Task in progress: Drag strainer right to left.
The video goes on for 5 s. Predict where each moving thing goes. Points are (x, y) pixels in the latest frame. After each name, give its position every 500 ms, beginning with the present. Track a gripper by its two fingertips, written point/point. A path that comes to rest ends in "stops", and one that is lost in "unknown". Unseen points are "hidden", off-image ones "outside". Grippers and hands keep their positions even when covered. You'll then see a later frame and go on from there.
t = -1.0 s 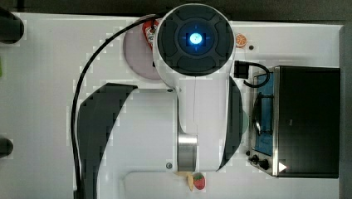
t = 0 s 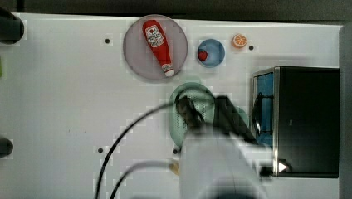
green oval strainer: (192, 117) (192, 117) (192, 117) (191, 118) (181, 119) (161, 122) (141, 123) (120, 124) (101, 123) (87, 120) (76, 120)
gripper: (209, 140)/(188, 108) (191, 140)/(185, 115) (184, 133)/(180, 111) (181, 136)/(180, 114) (165, 133)/(163, 112) (145, 136)/(144, 114) (124, 135)/(123, 113) (105, 137)/(106, 114) (85, 134)/(85, 112) (66, 131)/(66, 108) (66, 134)/(65, 112)

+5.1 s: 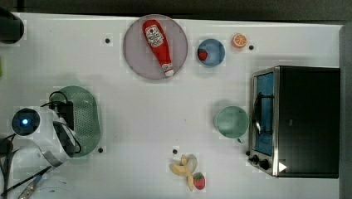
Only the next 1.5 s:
gripper: (64, 135)/(64, 113) (73, 138)/(72, 116) (91, 109)/(81, 80) (208, 118)/(188, 82)

